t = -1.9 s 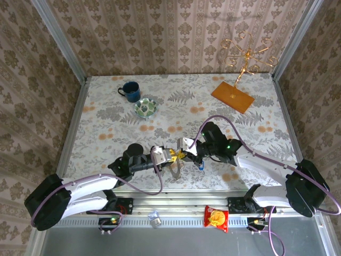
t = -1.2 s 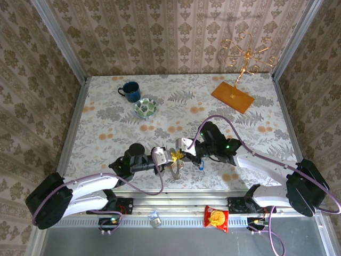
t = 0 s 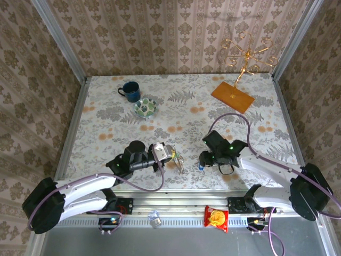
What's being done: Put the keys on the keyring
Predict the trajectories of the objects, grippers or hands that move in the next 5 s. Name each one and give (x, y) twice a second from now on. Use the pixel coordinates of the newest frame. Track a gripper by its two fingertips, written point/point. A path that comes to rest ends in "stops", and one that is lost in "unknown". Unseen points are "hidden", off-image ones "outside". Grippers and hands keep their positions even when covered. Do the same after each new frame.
key with blue tag: (201, 165) (201, 165) (201, 165) (201, 165) (201, 164) (198, 159) (196, 155) hidden hidden hidden hidden
robot's right gripper: (203, 161)/(210, 160) (199, 166)/(206, 165) (200, 160)/(204, 159) (200, 159)/(203, 159) (201, 158)/(201, 158) (200, 154)/(200, 154) (192, 151)/(192, 150) (187, 152)/(188, 152) (181, 155)/(181, 154) (177, 154)/(177, 154) (176, 154)/(176, 154)

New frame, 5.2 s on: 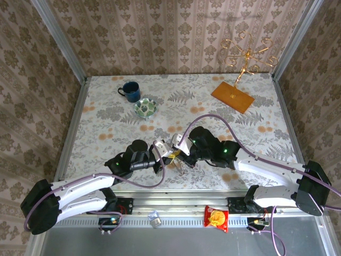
robot's right gripper: (176, 153)/(177, 153) (177, 152)/(177, 151) (178, 149)/(178, 149) (178, 149)/(179, 148) (179, 148)/(179, 147) (198, 143)/(199, 143) (202, 158)/(203, 158) (199, 158)/(205, 156) (183, 150)/(184, 143) (180, 155)/(179, 149) (179, 155)/(178, 151)

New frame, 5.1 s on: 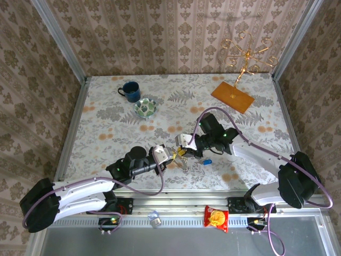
key with blue tag: (206, 162) (206, 162) (206, 162) (206, 162) (206, 162) (206, 162) (206, 162) (206, 162) hidden (191, 155) hidden
robot's right gripper: (178, 154)/(178, 152) (176, 154)/(176, 154) (176, 155)/(176, 155) (180, 157)/(179, 149) (194, 150)/(199, 146) (206, 167)/(213, 166) (201, 163)/(206, 162) (203, 162)/(204, 162) (201, 157)/(201, 157) (187, 150)/(187, 150) (180, 153)/(180, 153)

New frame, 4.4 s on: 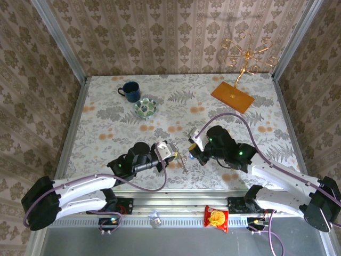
robot's right gripper: (189, 150)/(190, 149) (181, 153)/(181, 152) (179, 152)/(179, 152) (179, 149)/(179, 149) (180, 149)/(180, 148) (181, 148)/(181, 148) (181, 148)/(181, 148) (180, 150)/(183, 148) (179, 152)/(183, 149) (179, 152)/(181, 151) (177, 152)/(179, 151)

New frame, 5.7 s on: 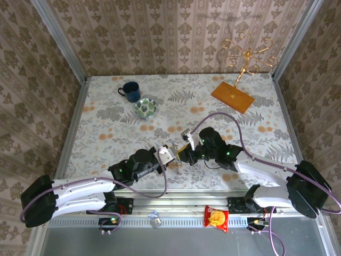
key with blue tag: (181, 159) (180, 159) (179, 156) (178, 156) (178, 156) (177, 157) (177, 157) (176, 157) (183, 169) stops
robot's right gripper: (177, 155)/(178, 153) (177, 157)/(178, 156) (180, 157)/(185, 150) (185, 157)/(188, 150) (181, 158)/(183, 150) (179, 157)/(180, 152) (176, 156)/(176, 155) (178, 157)/(178, 157) (183, 166)/(185, 162) (181, 152)/(183, 145) (187, 157)/(190, 150)

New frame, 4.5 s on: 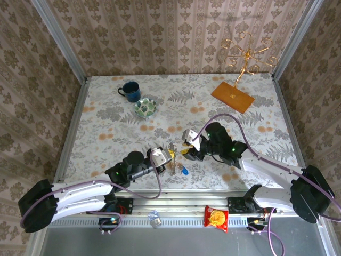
large metal keyring disc: (172, 159) (173, 159) (174, 160) (172, 158) (167, 155) (163, 152) stops
key with green tag: hidden hidden (175, 152) (168, 152) (157, 152) (146, 152) (146, 152) (146, 152) hidden hidden hidden
robot's left gripper: (173, 153)/(173, 153) (173, 153)/(173, 153) (173, 153)/(173, 154) (164, 147)/(164, 147) (157, 146)/(158, 147) (172, 140)/(172, 140) (176, 139)/(177, 141) (168, 123)/(174, 131) (151, 153)/(159, 155) (140, 153)/(148, 152) (141, 151)/(150, 150)
robot's right gripper: (181, 152)/(183, 145) (187, 157)/(190, 150) (185, 148)/(190, 144) (190, 143)/(196, 141) (194, 141)/(199, 140) (198, 141)/(204, 139) (200, 140)/(206, 139) (201, 144)/(207, 143) (199, 146)/(204, 145) (182, 157)/(186, 156) (179, 156)/(181, 155)

